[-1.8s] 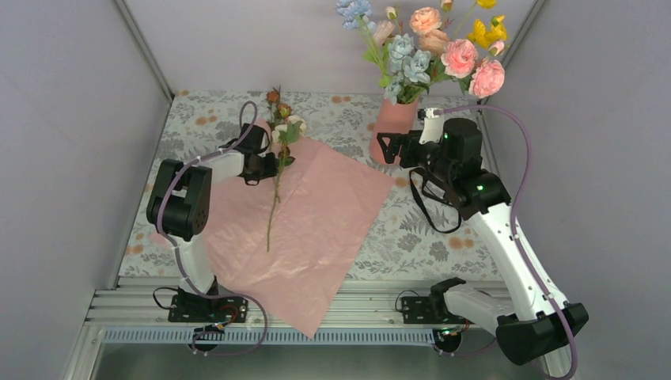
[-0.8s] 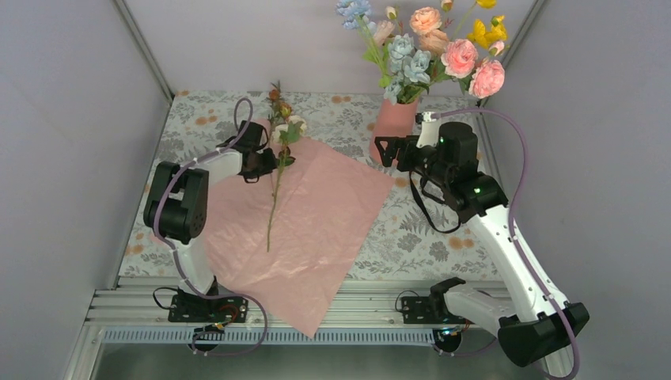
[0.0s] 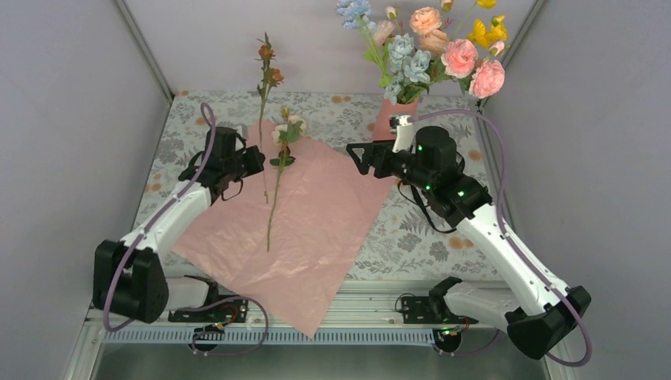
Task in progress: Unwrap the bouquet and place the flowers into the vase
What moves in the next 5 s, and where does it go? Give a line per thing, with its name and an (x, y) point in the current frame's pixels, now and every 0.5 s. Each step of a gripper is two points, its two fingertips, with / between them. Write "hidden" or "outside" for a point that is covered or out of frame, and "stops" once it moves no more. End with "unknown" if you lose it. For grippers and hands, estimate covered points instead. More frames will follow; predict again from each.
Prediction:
orange rose stem: (263, 102) (288, 101) (297, 103) (298, 106) (312, 98) (334, 83) (358, 68) (392, 59) (426, 50) (445, 43) (440, 42)
robot's left gripper: (263, 157)/(264, 157) (277, 167)/(277, 167) (277, 176)/(277, 176) (277, 180)/(277, 181) (276, 184)/(277, 184) (259, 177)/(280, 187) (254, 178)/(278, 187) stops
robot's right gripper: (348, 147)/(372, 144) (315, 144)/(332, 142) (283, 138)/(296, 136) (280, 134)/(288, 133) (279, 131)/(280, 131) (285, 129)/(286, 128) (351, 91)/(352, 91) (421, 68)/(422, 68) (438, 52)/(439, 52) (431, 41)/(432, 41) (432, 39)/(433, 39)

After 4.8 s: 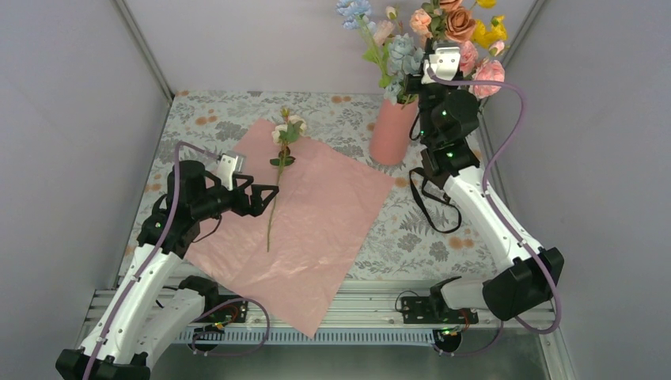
orange rose stem: (438, 42) (442, 43) (446, 44) (448, 44) (454, 36) (448, 40) (442, 43) (438, 44) (434, 43) (430, 42) (424, 51)
robot's right gripper: (430, 40)/(431, 40) (434, 38)/(435, 38) (438, 38)/(440, 38) (434, 49)/(435, 49) (444, 32)/(445, 32) (442, 33)/(443, 33) (428, 48)/(429, 48) (429, 43)/(430, 43) (433, 35)/(434, 35) (418, 48)/(419, 47) (405, 69)/(409, 68)

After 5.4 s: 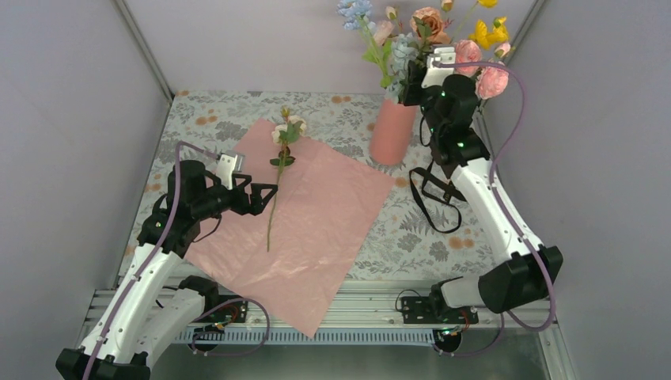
orange rose stem: (420, 58) (418, 63) (409, 73) (403, 80) stops
white flower stem: (282, 163) (282, 163) (282, 163) (282, 163) (282, 163) (282, 163) (281, 162) (279, 158) (282, 139) (294, 122) (307, 122)
robot's left gripper: (251, 178)/(276, 187) (251, 178)/(276, 187) (250, 179)/(277, 186) (253, 188)/(277, 188) (261, 189)/(278, 187) (271, 188)/(283, 187) (275, 188)/(282, 187) (277, 183)/(279, 183) (279, 166)/(280, 166) (287, 159)/(288, 159) (295, 170)/(296, 170)
robot's right gripper: (411, 62)/(422, 61) (414, 67)/(418, 66) (405, 88)/(418, 88) (391, 116)/(424, 118) (389, 148)/(419, 147) (387, 155)/(416, 151) (386, 157)/(414, 153) (387, 157)/(415, 153) (387, 159)/(412, 155) (385, 157)/(402, 156) (358, 158)/(368, 159)

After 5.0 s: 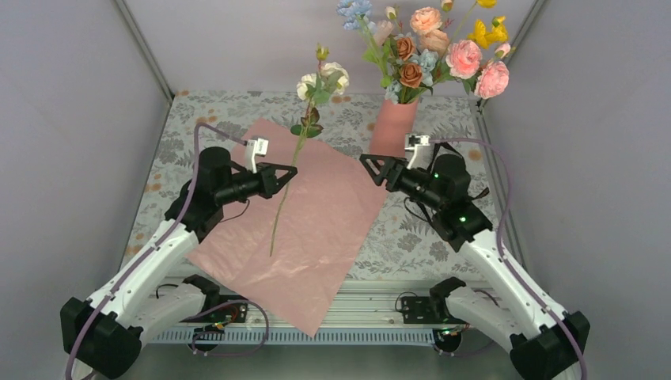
white flower stem: (307, 122) (312, 120) (317, 122) (317, 117) (334, 107) (372, 88) (412, 66) (458, 48) (462, 36) (455, 37) (444, 43)
robot's left gripper: (295, 170)/(296, 170) (296, 173)/(296, 174) (299, 178)/(300, 178) (298, 178)/(301, 181) (287, 175)/(304, 187) (279, 172)/(302, 184) (275, 174)/(300, 185) (272, 176)/(297, 189) stops
robot's right gripper: (361, 157)/(371, 158) (318, 159)/(325, 157) (298, 157)/(304, 156) (296, 158)/(297, 158) (313, 150)/(315, 149) (350, 128)/(353, 127) (389, 106)/(392, 106) (430, 67)/(433, 67) (437, 41)/(440, 41) (433, 43)/(436, 42) (422, 61)/(425, 61)

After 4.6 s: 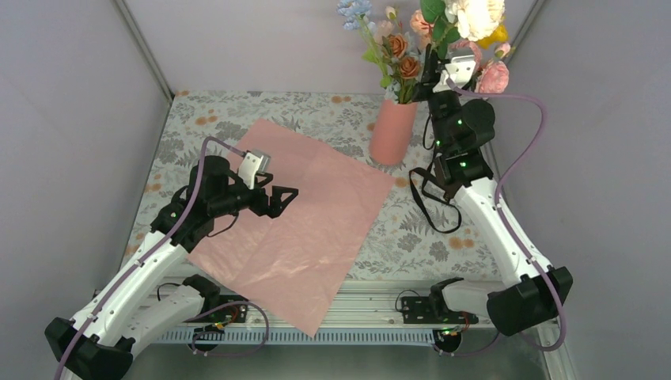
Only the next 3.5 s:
orange rose stem: (401, 76) (398, 78) (397, 80) (398, 83) (399, 86) stops
white flower stem: (453, 38) (440, 45) (429, 53) (427, 63) (424, 72) (423, 80) (423, 87) (424, 90)
robot's left gripper: (273, 177)/(297, 192) (273, 177)/(297, 192) (273, 177)/(297, 192) (274, 177)/(297, 193) (273, 177)/(297, 193) (273, 177)/(297, 193) (271, 176)/(295, 192) (258, 162)/(287, 171)
robot's right gripper: (431, 45)/(434, 45) (419, 64)/(422, 64) (413, 73)/(418, 73) (417, 69)/(428, 70) (424, 69)/(428, 69) (408, 93)/(414, 94) (399, 115)/(432, 117) (394, 158)/(424, 158)

